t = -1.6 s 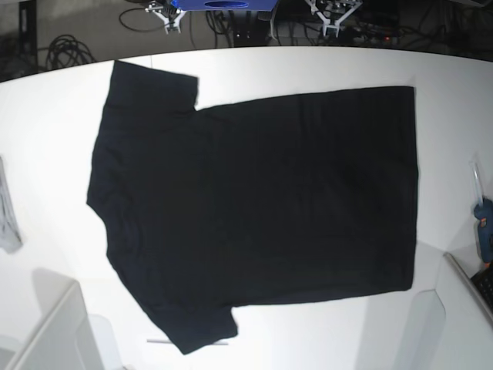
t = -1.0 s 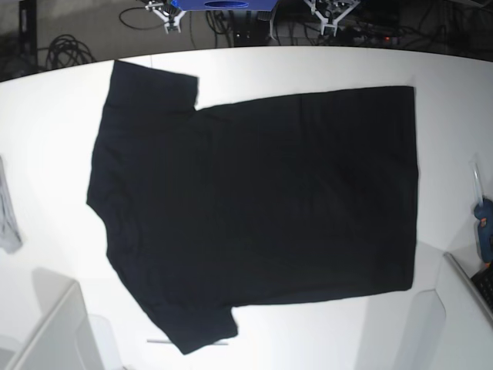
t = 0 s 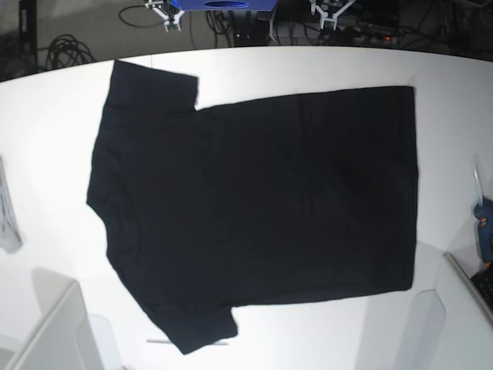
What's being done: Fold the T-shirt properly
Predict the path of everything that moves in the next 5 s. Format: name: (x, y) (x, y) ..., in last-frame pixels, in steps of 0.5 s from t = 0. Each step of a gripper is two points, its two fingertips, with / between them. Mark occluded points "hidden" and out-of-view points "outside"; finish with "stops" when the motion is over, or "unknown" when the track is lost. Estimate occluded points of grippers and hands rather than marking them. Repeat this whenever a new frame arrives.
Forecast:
robot's left gripper: (322, 0)/(322, 0) outside outside outside (418, 39)/(417, 39) (421, 67)/(421, 67) (448, 77)/(427, 81) (448, 82)/(428, 85) (444, 84)/(425, 87) (421, 84)/(403, 88) (423, 98)/(406, 104)
robot's right gripper: outside outside outside (108, 15)/(108, 15) (93, 69)/(93, 69) (107, 118)/(106, 118) (104, 135)/(87, 120) (113, 123)/(96, 111) (122, 117)/(112, 110) (118, 113)/(117, 113) (118, 113)/(117, 112)

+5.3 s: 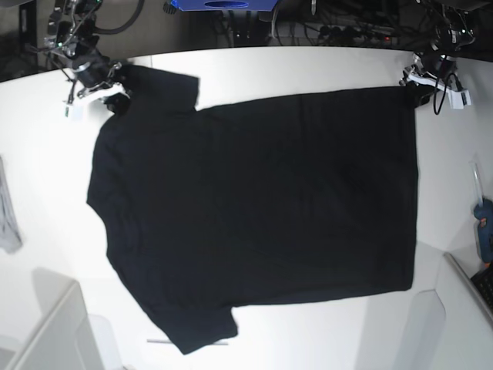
black T-shirt: (246, 202) (247, 200) (248, 191) (248, 183) (249, 172) (250, 163) (253, 156) (254, 158) (255, 167) (256, 185) (255, 187)
robot's left gripper: (415, 102)/(407, 105) (410, 101)/(409, 102) (411, 93)/(410, 93) (413, 84)/(412, 84) (413, 73)/(412, 73) (411, 62)/(410, 62) (425, 62)/(424, 62) (421, 80)/(420, 80) (427, 98)/(426, 98) (443, 109)/(442, 109) (441, 114)/(440, 115)
robot's right gripper: (118, 113)/(117, 112) (117, 113)/(117, 112) (113, 98)/(112, 98) (113, 90)/(112, 89) (112, 73)/(112, 73) (119, 60)/(118, 60) (119, 60)/(119, 60) (123, 90)/(122, 90) (125, 124)/(124, 124) (117, 152)/(116, 152) (122, 164)/(122, 164)

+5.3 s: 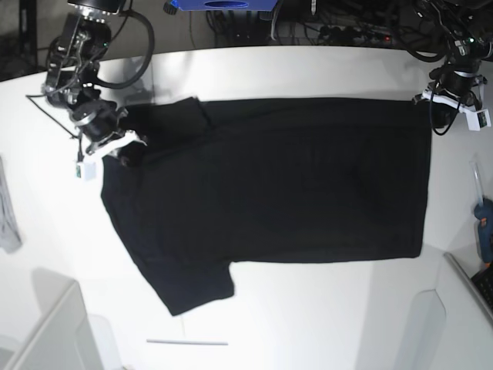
robot's left gripper: (440, 124)/(439, 125) (440, 130)/(439, 130) (434, 143)/(433, 143) (435, 144)/(434, 144) (453, 145)/(420, 157) (464, 94)/(436, 109) (450, 101)/(422, 113) (447, 98)/(419, 112) (441, 112)/(414, 126) (432, 114)/(422, 120) (425, 120)/(424, 121)
robot's right gripper: (130, 169)/(130, 168) (134, 172)/(133, 171) (134, 180)/(133, 179) (134, 180)/(133, 179) (124, 182)/(110, 174) (109, 127)/(95, 113) (114, 125)/(105, 111) (110, 133)/(103, 119) (109, 134)/(102, 119) (109, 136)/(101, 122) (104, 130)/(104, 129)

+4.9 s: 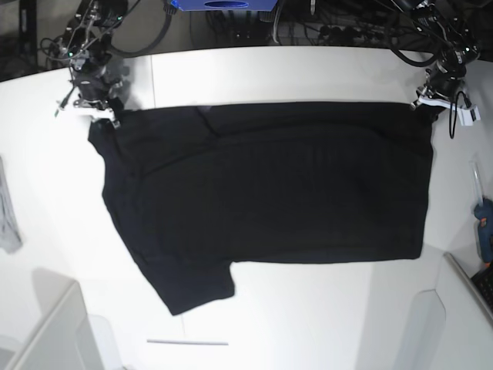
black T-shirt: (254, 190) (255, 191) (261, 196) (268, 201) (268, 205) (265, 187) (262, 172) (260, 158) (258, 148) stops
robot's left gripper: (425, 120)/(424, 121) (425, 119)/(424, 120) (438, 137)/(436, 137) (446, 136)/(445, 136) (449, 156)/(448, 157) (448, 124)/(447, 125) (443, 95)/(442, 95) (441, 79)/(439, 80) (441, 78)/(439, 79) (449, 76)/(431, 80) (477, 74)/(456, 82)
robot's right gripper: (104, 132)/(101, 126) (99, 137)/(98, 137) (96, 163)/(96, 163) (96, 171)/(96, 170) (94, 183)/(94, 182) (92, 151)/(92, 150) (84, 117)/(83, 116) (87, 95)/(86, 95) (87, 92)/(87, 91) (88, 97)/(85, 87) (59, 82)/(57, 68)

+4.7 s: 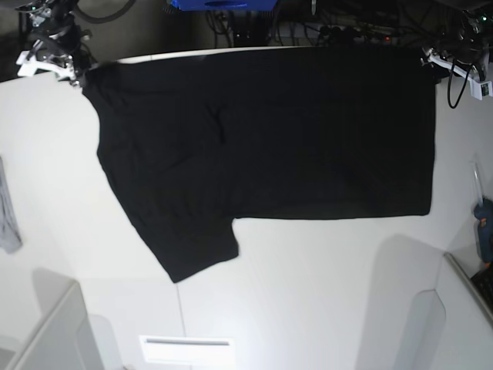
robot's left gripper: (452, 76)/(430, 81) (488, 96)/(474, 102) (466, 128)/(466, 128) (465, 138)/(465, 138) (462, 130)/(462, 130) (461, 129)/(461, 129) (464, 139)/(456, 140) (458, 183)/(428, 187) (439, 199)/(412, 206) (433, 210)/(405, 218) (417, 213)/(416, 213)
robot's right gripper: (75, 87)/(72, 73) (50, 123)/(46, 111) (87, 195)/(79, 185) (116, 233)/(97, 221) (132, 227)/(110, 223) (150, 223)/(127, 223) (140, 219)/(139, 219) stops

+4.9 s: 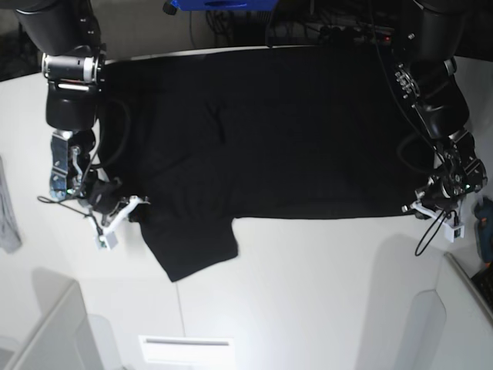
black T-shirt: (258, 144) (257, 144) (257, 143) (257, 140) (257, 135) (258, 130) (257, 124) (253, 113) (252, 104) (252, 99) (253, 96)
robot's left gripper: (422, 212)/(414, 215) (412, 214)/(411, 214) (421, 204)/(420, 204) (425, 202)/(424, 202) (441, 193)/(440, 193) (447, 184)/(445, 184) (458, 164)/(457, 164) (453, 138)/(452, 138) (448, 126)/(447, 126) (448, 115)/(447, 115) (446, 106)/(445, 105)
robot's right gripper: (139, 219)/(138, 219) (139, 220)/(137, 220) (138, 223)/(136, 223) (136, 232)/(135, 232) (125, 225)/(123, 225) (124, 214)/(123, 214) (126, 208)/(124, 208) (118, 185)/(116, 186) (107, 168)/(105, 168) (108, 142)/(107, 143) (116, 123)/(115, 123)

